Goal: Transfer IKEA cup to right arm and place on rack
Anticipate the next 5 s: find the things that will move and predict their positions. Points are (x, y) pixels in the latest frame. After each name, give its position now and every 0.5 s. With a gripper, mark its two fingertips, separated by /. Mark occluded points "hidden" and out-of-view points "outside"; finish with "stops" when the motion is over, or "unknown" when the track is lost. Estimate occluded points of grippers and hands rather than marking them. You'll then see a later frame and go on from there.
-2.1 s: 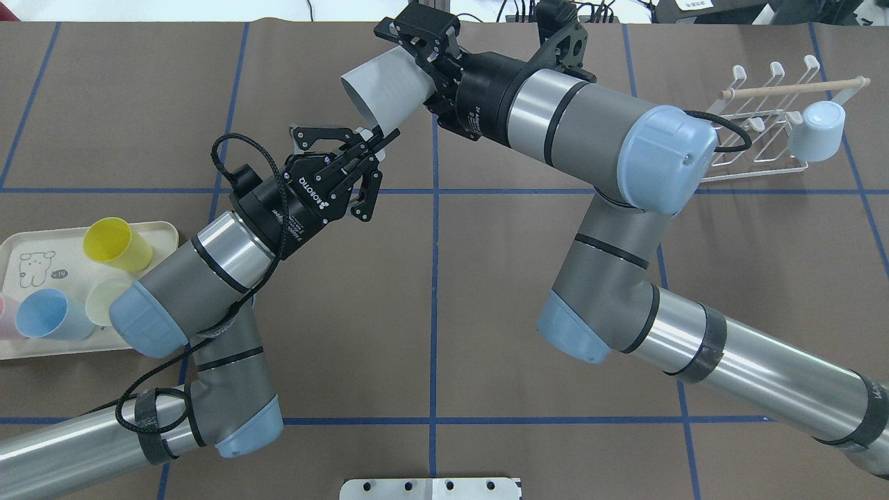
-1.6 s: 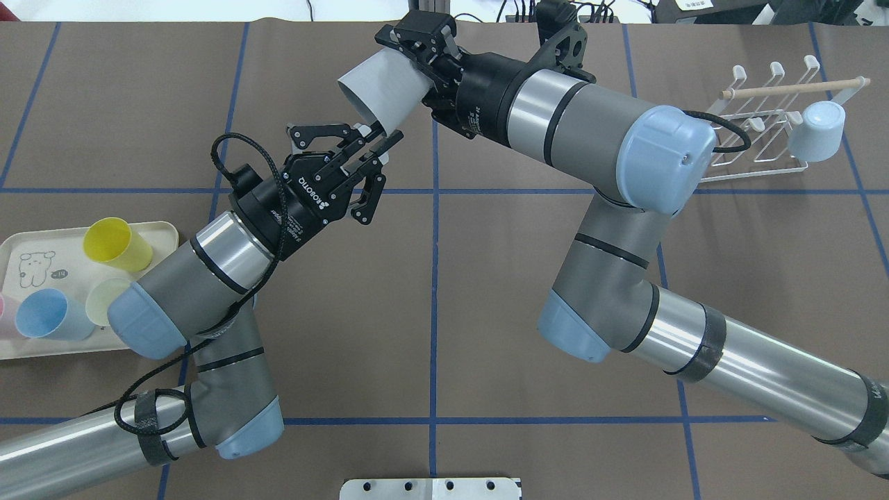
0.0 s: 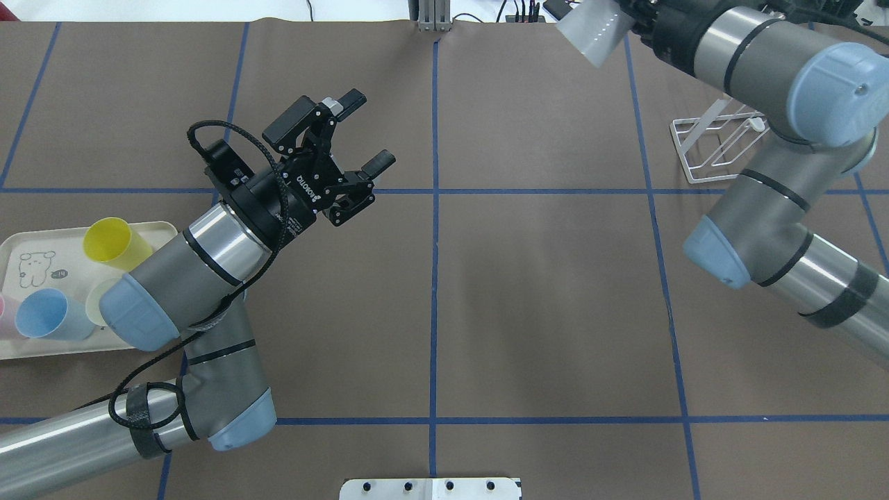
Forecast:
grey cup: (599, 25) (718, 59) (798, 88) (824, 97) (826, 101) (815, 98) (814, 100) (806, 101) (800, 105) (792, 111) (795, 113)
robot's left gripper: (389, 150)/(363, 96) (384, 136)/(377, 86) (378, 128)/(380, 80) (368, 134)/(374, 90) (352, 142)/(364, 104) (352, 146)/(365, 109) (353, 149)/(366, 112) (352, 151)/(366, 115) stops
robot's right gripper: outside/(617, 11) (708, 26)/(743, 37) (781, 61)/(825, 60) (803, 70)/(849, 69) (803, 74)/(848, 72) (792, 72)/(836, 70) (791, 76)/(835, 73) (785, 76)/(828, 74) (778, 80)/(821, 77) (771, 87)/(813, 84) (774, 90)/(816, 87)

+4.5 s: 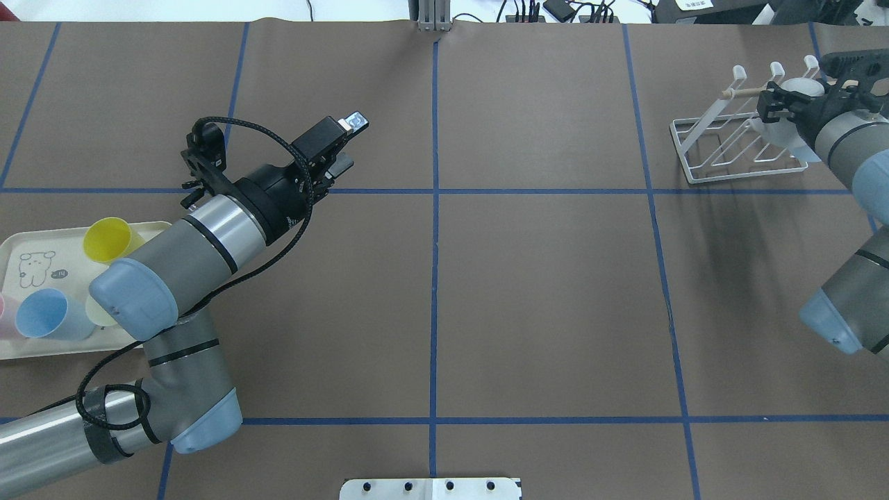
grey cup: (792, 111) (795, 114) (808, 117) (806, 122) (784, 137) stops
robot's left gripper: (349, 155)/(363, 120) (350, 156)/(363, 120) (350, 156)/(363, 120) (350, 156)/(363, 120) (350, 156)/(363, 120) (348, 149)/(365, 114) (278, 142)/(311, 115) (128, 156)/(175, 156) (46, 184)/(98, 201) (45, 198)/(96, 218) (57, 198)/(103, 216)
robot's right gripper: (771, 87)/(813, 85) (774, 90)/(816, 87) (787, 93)/(829, 90) (791, 93)/(833, 90) (783, 91)/(844, 88) (782, 70)/(842, 68) (785, 60)/(840, 59) (757, 53)/(806, 63) (705, 35)/(747, 59) (653, 42)/(693, 71) (640, 47)/(680, 77)

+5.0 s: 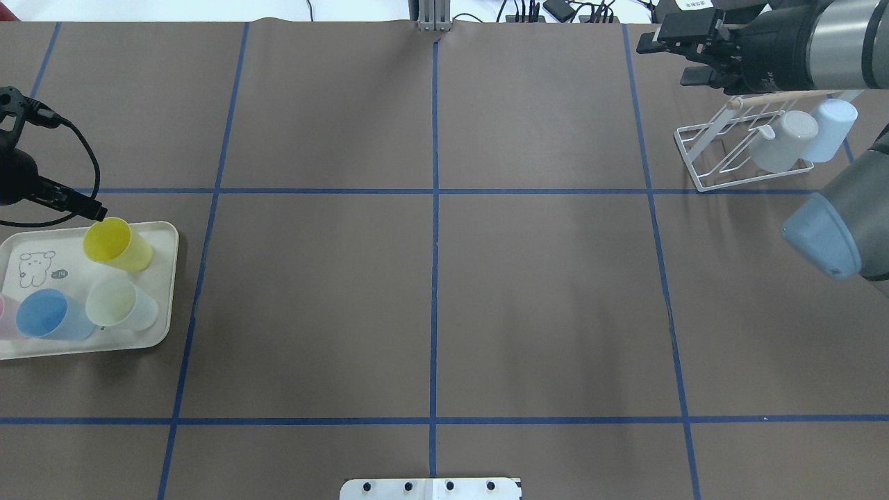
yellow cup: (118, 244) (118, 244) (118, 244) (118, 244) (120, 244) (102, 218) (128, 167) (185, 107) (237, 66) (279, 59) (320, 54)
robot's left gripper: (56, 198)/(103, 216) (64, 205)/(106, 221) (80, 224)/(119, 241) (85, 229)/(117, 242) (96, 236)/(107, 240) (90, 226)/(91, 226) (86, 140)/(87, 140) (157, 92)/(158, 91) (234, 80)/(234, 79) (283, 70)/(283, 69) (324, 90)/(324, 89)
robot's right gripper: (640, 47)/(680, 77) (638, 48)/(678, 77) (638, 48)/(678, 78) (638, 48)/(679, 78) (639, 49)/(679, 78) (639, 49)/(679, 79) (634, 47)/(674, 77) (587, 29)/(625, 68) (489, 41)/(520, 93) (448, 45)/(466, 104) (432, 41)/(447, 101)

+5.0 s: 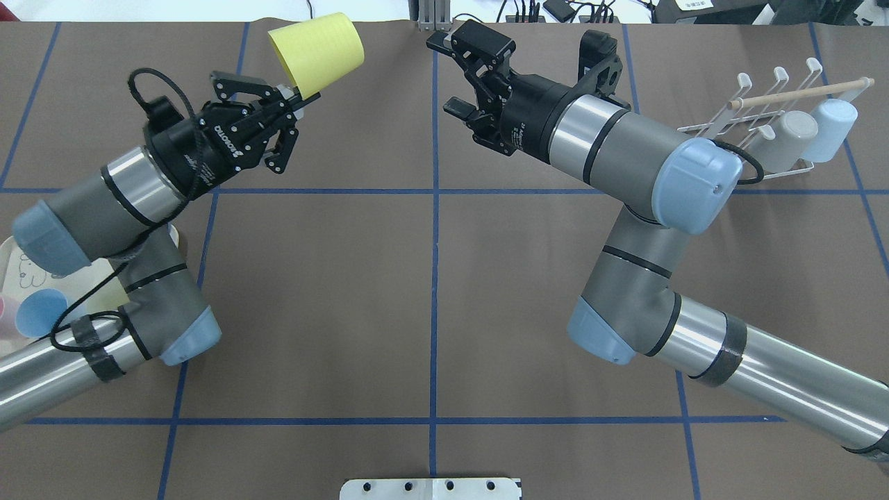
yellow cup: (317, 53) (357, 68) (386, 82) (399, 87) (412, 95) (423, 97) (425, 97) (453, 90) (511, 74) (581, 66) (685, 78)
robot's left gripper: (319, 87)/(318, 86) (370, 106)/(369, 105) (385, 116)/(384, 115) (399, 120)/(398, 119) (411, 127)/(411, 125) (422, 128)/(421, 127) (425, 126)/(424, 125) (427, 148)/(409, 111) (421, 159)/(395, 106) (411, 157)/(393, 110) (379, 159)/(375, 125)
robot's right gripper: (433, 42)/(448, 101) (427, 42)/(443, 101) (426, 47)/(441, 105) (425, 51)/(441, 109) (424, 53)/(440, 110) (424, 53)/(440, 110) (422, 56)/(437, 106) (424, 59)/(436, 100) (462, 24)/(475, 65) (576, 36)/(599, 61) (671, 58)/(708, 68)

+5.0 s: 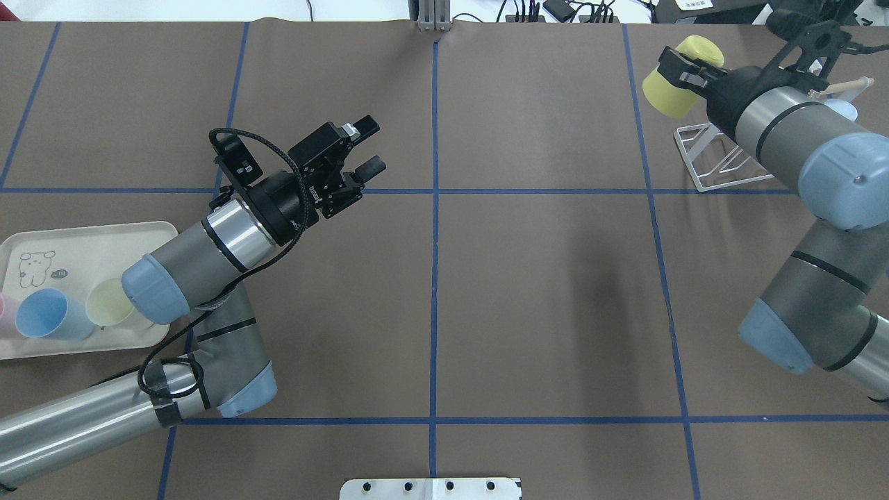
yellow cup: (682, 76) (720, 91) (754, 103) (785, 112) (785, 117) (777, 117) (771, 118) (763, 117) (757, 111) (753, 108) (742, 120)
robot's left gripper: (381, 159)/(376, 123) (341, 148)/(359, 116) (256, 133)/(297, 111) (242, 136)/(285, 117) stops
robot's right gripper: (666, 56)/(702, 67) (701, 74)/(743, 77) (730, 90)/(775, 87) (761, 100)/(808, 93) (757, 105)/(803, 98) (752, 106)/(797, 99) (746, 106)/(790, 100) (739, 106)/(783, 99) (731, 101)/(774, 95) (732, 94)/(774, 88) (732, 94)/(774, 88)

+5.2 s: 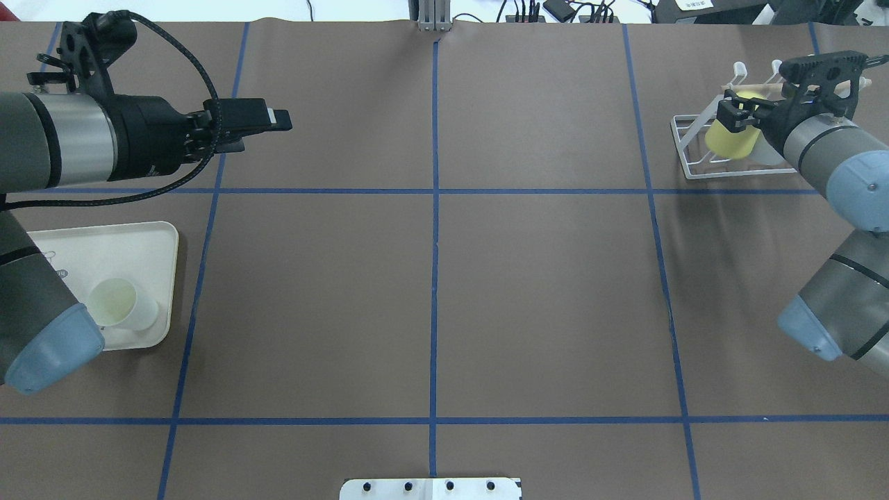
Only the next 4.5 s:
robot's left gripper: (244, 141)/(287, 122) (244, 141)/(287, 122) (203, 155)/(248, 145) (62, 183)/(107, 196) outside outside outside outside outside outside
robot's right gripper: (730, 95)/(778, 88) (725, 95)/(784, 87) (733, 83)/(790, 75) (732, 80)/(788, 73) (712, 96)/(764, 92) (700, 95)/(751, 95) stops

